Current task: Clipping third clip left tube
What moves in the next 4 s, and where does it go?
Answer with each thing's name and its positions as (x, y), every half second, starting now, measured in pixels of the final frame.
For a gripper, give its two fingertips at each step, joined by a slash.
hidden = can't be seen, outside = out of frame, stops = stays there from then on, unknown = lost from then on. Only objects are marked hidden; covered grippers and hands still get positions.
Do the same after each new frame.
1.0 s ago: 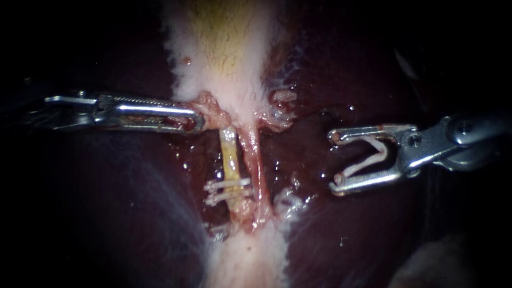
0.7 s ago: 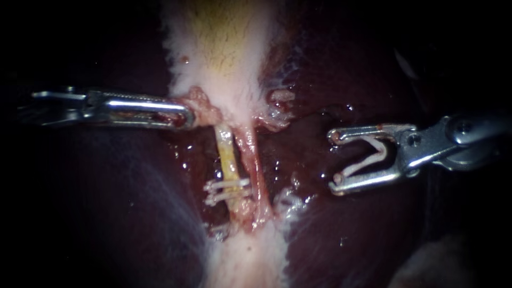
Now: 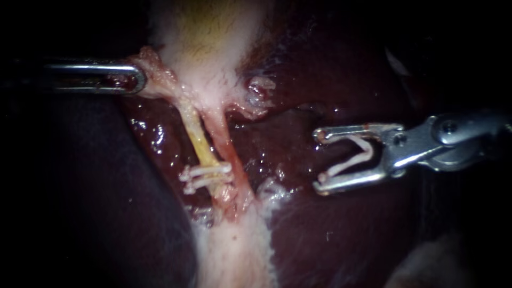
white surgical clip: (347, 154) (270, 153) (232, 150) (218, 148) (195, 143) (192, 136) (191, 131) (192, 125) (192, 118)
right gripper: (315, 135)/(315, 188) (239, 134)/(234, 185) (207, 133)/(200, 178) (196, 132)/(188, 174) (174, 126)/(166, 170) (167, 121)/(160, 166) (162, 123)/(157, 154) (159, 126)/(159, 135) (159, 118)/(159, 126)

